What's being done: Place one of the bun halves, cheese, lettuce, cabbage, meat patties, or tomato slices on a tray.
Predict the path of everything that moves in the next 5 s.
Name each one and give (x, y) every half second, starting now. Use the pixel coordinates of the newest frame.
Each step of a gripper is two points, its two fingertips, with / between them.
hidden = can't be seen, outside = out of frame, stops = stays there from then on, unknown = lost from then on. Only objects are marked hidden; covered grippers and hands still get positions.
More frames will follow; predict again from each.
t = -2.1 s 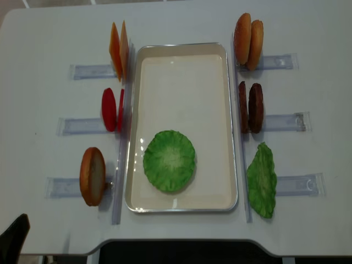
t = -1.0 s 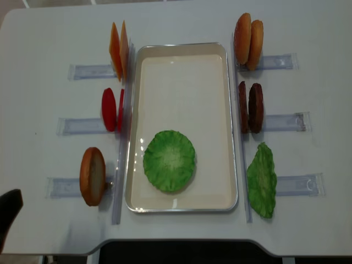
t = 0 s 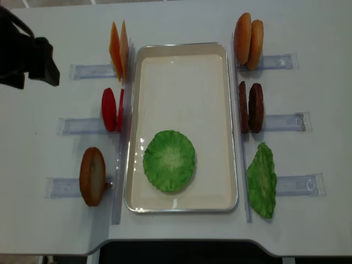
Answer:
red tomato slice: (120, 111) (120, 111) (120, 111) (120, 111) (120, 111) (120, 111) (120, 111) (120, 111) (119, 110) (119, 93) (123, 79)
black robot gripper: (23, 88)/(58, 85) (50, 72)/(84, 71) (86, 94)/(119, 95) (103, 106)/(135, 106) (112, 106)/(142, 106) (113, 110)/(140, 112) (113, 110)/(135, 112) (113, 111)/(126, 113) (113, 111)/(119, 113) (112, 96)/(118, 98) (115, 85)/(121, 85)

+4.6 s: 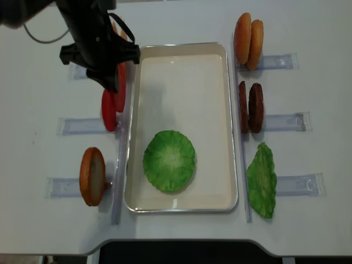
red tomato slice: (119, 87) (126, 78) (142, 112) (159, 144) (169, 148) (174, 155) (174, 155) (174, 155) (172, 155) (170, 158) (169, 160)
black robot gripper: (112, 91)/(117, 92) (117, 84)/(123, 83) (133, 119)/(138, 116) (149, 152)/(154, 148) (161, 155)/(166, 150) (164, 160)/(170, 156) (164, 160)/(169, 156) (164, 160)/(169, 156) (158, 160)/(171, 156) (149, 160)/(169, 155) (129, 143)/(153, 142)

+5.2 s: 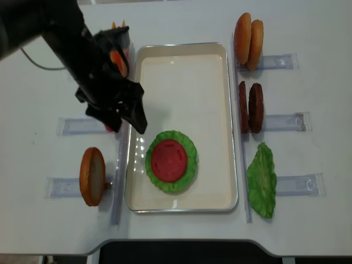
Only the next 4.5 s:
black robot gripper: (117, 131)/(143, 133) (86, 98)/(114, 102) (57, 115)/(81, 119) (28, 144)/(47, 148) (0, 173)/(13, 176) (1, 199)/(29, 206) (2, 204)/(33, 211) (0, 205)/(26, 211) (0, 208)/(21, 213) (0, 209)/(27, 214)

